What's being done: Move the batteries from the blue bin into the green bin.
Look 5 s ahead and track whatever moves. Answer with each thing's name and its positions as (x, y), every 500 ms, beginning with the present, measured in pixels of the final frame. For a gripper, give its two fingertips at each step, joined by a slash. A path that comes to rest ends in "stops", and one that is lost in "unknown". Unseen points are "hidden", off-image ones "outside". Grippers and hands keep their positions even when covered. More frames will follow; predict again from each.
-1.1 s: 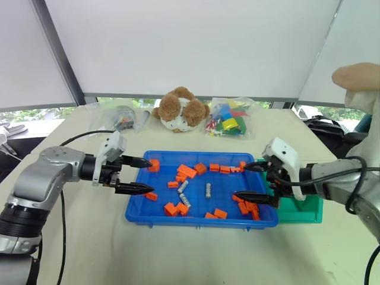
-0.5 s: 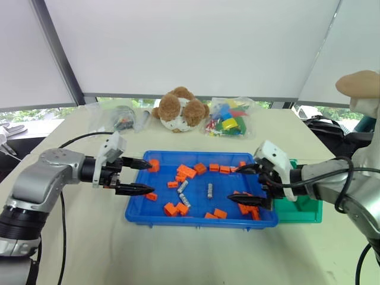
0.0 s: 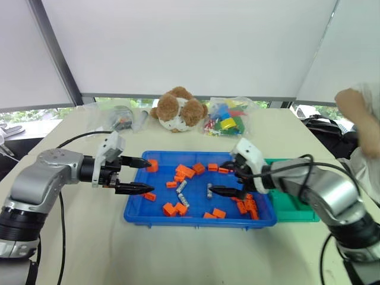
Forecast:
silver battery: (182, 186) (182, 186) (181, 185) (181, 186) hidden (289, 170) (284, 184) (280, 198) hidden hidden hidden
silver battery: (184, 200) (187, 200) (191, 201) (200, 201) (197, 201) (198, 200) (198, 200) (198, 200) (198, 200) (199, 201) (201, 204)
right gripper: (209, 188)/(219, 166) (191, 191)/(202, 172) (175, 194)/(186, 179) (170, 193)/(183, 181) (180, 189)/(185, 185) (251, 170)/(255, 167) (255, 172)/(266, 162) (212, 185)/(228, 167) (188, 205)/(202, 187) (190, 205)/(202, 192) (193, 203)/(200, 197)

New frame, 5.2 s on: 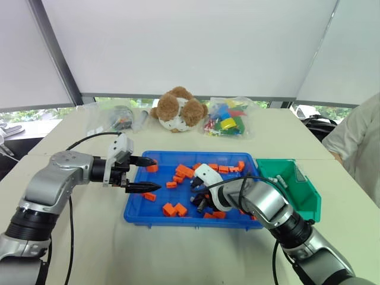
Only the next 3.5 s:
silver battery: (202, 205) (269, 171) (280, 189) hidden hidden hidden (286, 200) (295, 205)
silver battery: hidden (213, 191) (211, 191) (212, 191) (211, 190) (239, 170) (267, 150) hidden
right gripper: (194, 202)/(199, 199) (263, 172)/(263, 166) (265, 170)/(282, 159) (223, 185)/(241, 175) (206, 194)/(215, 188) (236, 176)/(239, 171) (268, 167)/(278, 160) (270, 178)/(293, 166)

